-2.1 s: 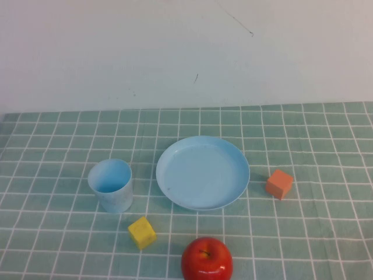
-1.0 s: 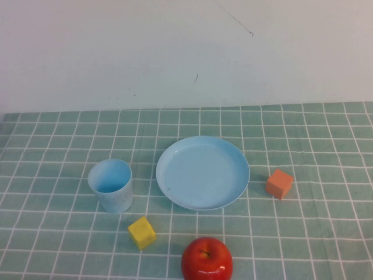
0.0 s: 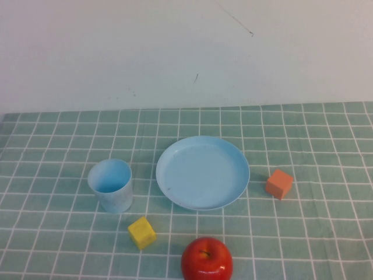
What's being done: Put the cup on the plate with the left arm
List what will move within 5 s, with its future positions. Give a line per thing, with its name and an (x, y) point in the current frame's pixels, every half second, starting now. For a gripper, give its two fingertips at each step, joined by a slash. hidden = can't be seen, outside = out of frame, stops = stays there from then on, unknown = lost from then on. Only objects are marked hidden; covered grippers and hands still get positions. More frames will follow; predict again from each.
robot's left gripper: outside outside outside outside outside outside outside (23, 162)/(23, 162) (22, 123)/(52, 118) (46, 115)/(78, 112) (81, 155)/(108, 150)

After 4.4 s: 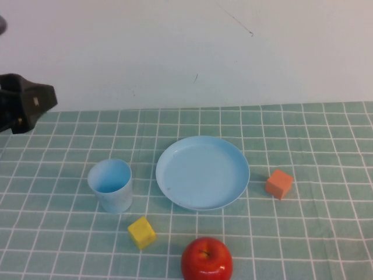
light blue cup: (111, 185) (111, 185) (111, 185) (111, 185) (148, 136) (200, 144) (197, 159) (199, 157) stops
robot's left gripper: (24, 102)/(60, 96) (80, 153)/(106, 148) (83, 161)/(108, 156) (95, 192)/(111, 189) (140, 143)/(141, 143) (193, 142)/(194, 142) (188, 159)/(191, 160) (184, 140)/(205, 144) outside outside (105, 99)/(105, 99)

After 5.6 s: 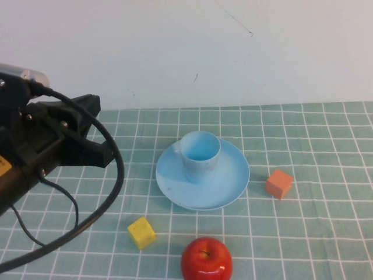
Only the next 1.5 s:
robot's left gripper: (105, 102)/(105, 102) (6, 127)/(6, 127) outside outside

